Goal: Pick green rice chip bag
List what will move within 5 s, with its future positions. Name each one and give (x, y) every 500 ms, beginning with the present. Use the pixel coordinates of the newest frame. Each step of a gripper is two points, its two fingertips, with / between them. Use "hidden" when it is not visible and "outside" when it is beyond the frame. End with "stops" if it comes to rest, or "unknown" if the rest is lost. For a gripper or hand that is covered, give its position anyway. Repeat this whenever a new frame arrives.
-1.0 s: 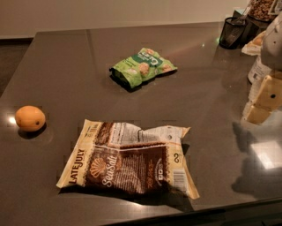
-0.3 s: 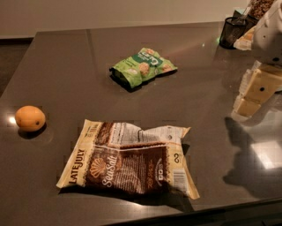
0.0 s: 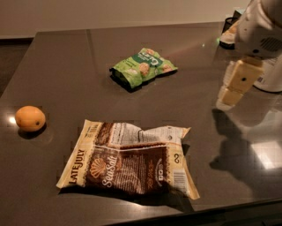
robot gripper: (223, 107)/(221, 39) (198, 91)/(197, 33) (182, 83)/(182, 34) (173, 83)/(171, 41) (166, 83)/(162, 45) (160, 82)/(155, 47) (153, 81)/(148, 48) (147, 79)/(141, 50) (141, 76)/(136, 56) (140, 75)/(136, 60) (139, 72)/(137, 64)

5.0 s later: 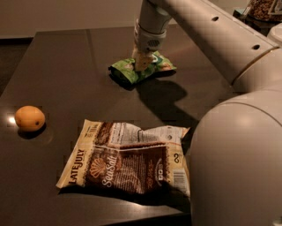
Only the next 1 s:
green rice chip bag: (141, 68) (140, 64) (139, 57)
robot gripper: (139, 72)/(137, 64) (140, 64)/(137, 58) (139, 56)/(137, 50)

